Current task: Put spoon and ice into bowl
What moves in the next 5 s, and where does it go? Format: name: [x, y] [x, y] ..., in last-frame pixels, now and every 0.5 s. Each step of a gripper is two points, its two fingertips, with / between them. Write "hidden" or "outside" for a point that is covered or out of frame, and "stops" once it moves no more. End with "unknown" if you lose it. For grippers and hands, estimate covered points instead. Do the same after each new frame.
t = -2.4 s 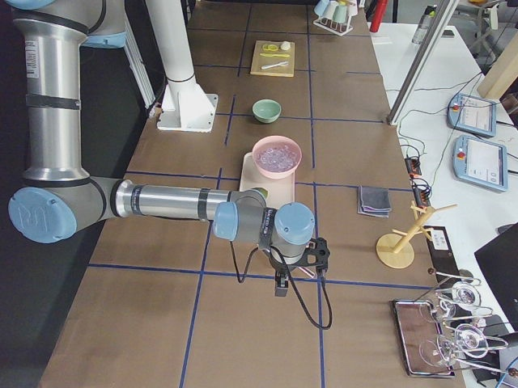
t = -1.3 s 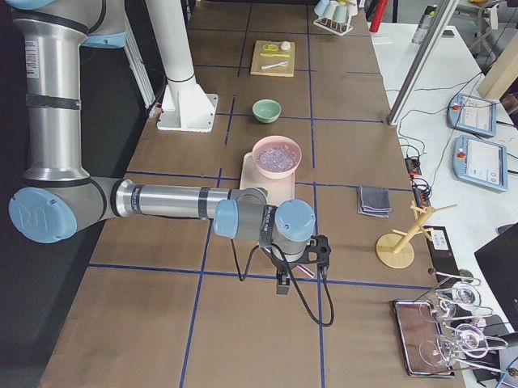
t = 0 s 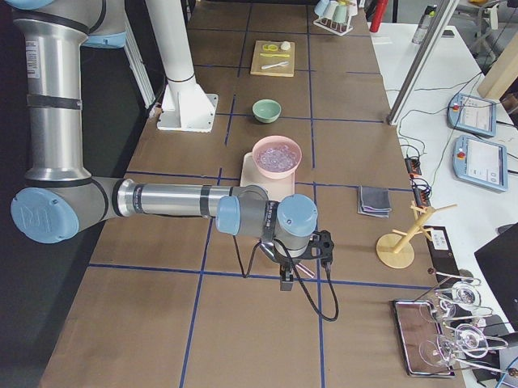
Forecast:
robot's left gripper: outside outside/[292, 5] [290, 14]/[290, 22] [283, 34]/[285, 43] [280, 48]/[282, 58] [275, 59]/[278, 68] [274, 63]/[276, 71] [274, 63]/[276, 70] [274, 63]/[276, 69] [273, 65]/[274, 67] [269, 58]/[270, 59]
robot's right gripper: [284, 253]/[284, 283] [284, 252]/[285, 282] [284, 252]/[284, 282] [285, 252]/[285, 281] [289, 243]/[291, 273] [293, 229]/[293, 258] [296, 212]/[295, 240] [297, 209]/[296, 237] [297, 209]/[296, 237] [297, 208]/[296, 236] [297, 204]/[296, 231]

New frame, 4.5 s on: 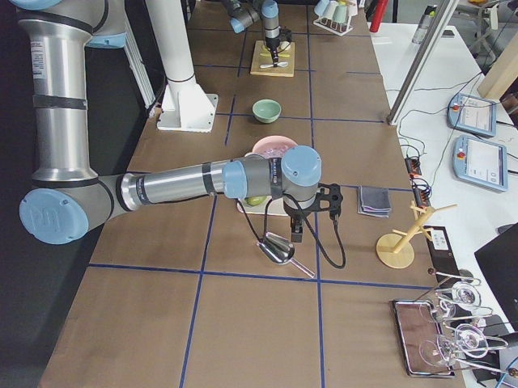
white spoon: [274, 65] [272, 62] [270, 64] [265, 79] [261, 92] [261, 99] [261, 106] stops
robot's left gripper: [274, 65]/[274, 67] [269, 58]/[270, 60] [269, 67]/[269, 68] [259, 81]/[259, 82] [261, 94]/[261, 95] [263, 99]/[263, 101] [263, 95]/[264, 102] [273, 77]/[274, 86] [280, 50]/[279, 59] [287, 38]/[285, 47] [289, 34]/[288, 43]
robot's right gripper: [297, 208]/[296, 236] [297, 204]/[296, 232] [296, 185]/[294, 211] [303, 158]/[300, 181] [302, 143]/[299, 164] [302, 139]/[299, 160] [300, 136]/[298, 157] [297, 134]/[295, 154] [288, 135]/[287, 152] [284, 143]/[283, 159] [279, 148]/[277, 164]

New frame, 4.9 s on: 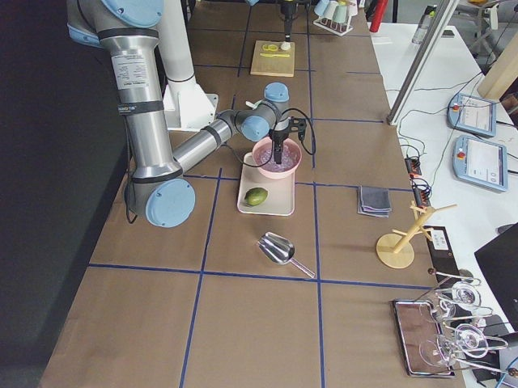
clear ice cube: [274, 160] [274, 160] [274, 160] [274, 147] [275, 121] [269, 107] [265, 103] [264, 107] [265, 112] stops
robot's left gripper: [289, 35]/[287, 43] [289, 34]/[288, 42] [289, 34]/[288, 42] [290, 33]/[289, 42] [290, 23]/[287, 32] [291, 13]/[289, 23] [290, 7]/[290, 18] outside/[290, 6] outside outside outside/[292, 0]
robot's right gripper: [281, 147]/[279, 163] [276, 151]/[275, 165] [275, 157]/[274, 163] [273, 146]/[273, 151] [276, 117]/[276, 122] [268, 103]/[268, 107] [264, 100]/[264, 103] [266, 96]/[266, 104] [276, 89]/[276, 104] [297, 103]/[300, 118] [307, 141]/[314, 158]

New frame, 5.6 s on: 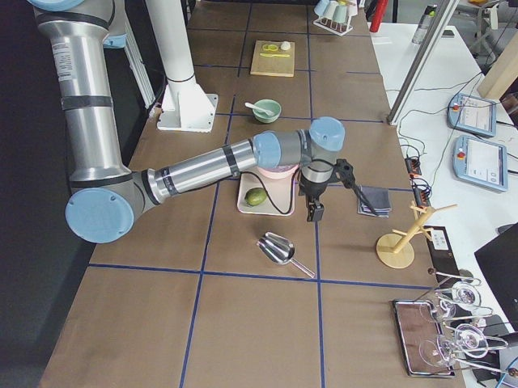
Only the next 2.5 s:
robot's right gripper: [301, 198]/[310, 222] [293, 255]/[298, 285] [296, 261]/[299, 292] [300, 255]/[301, 285] [299, 250]/[299, 281] [299, 251]/[299, 281]

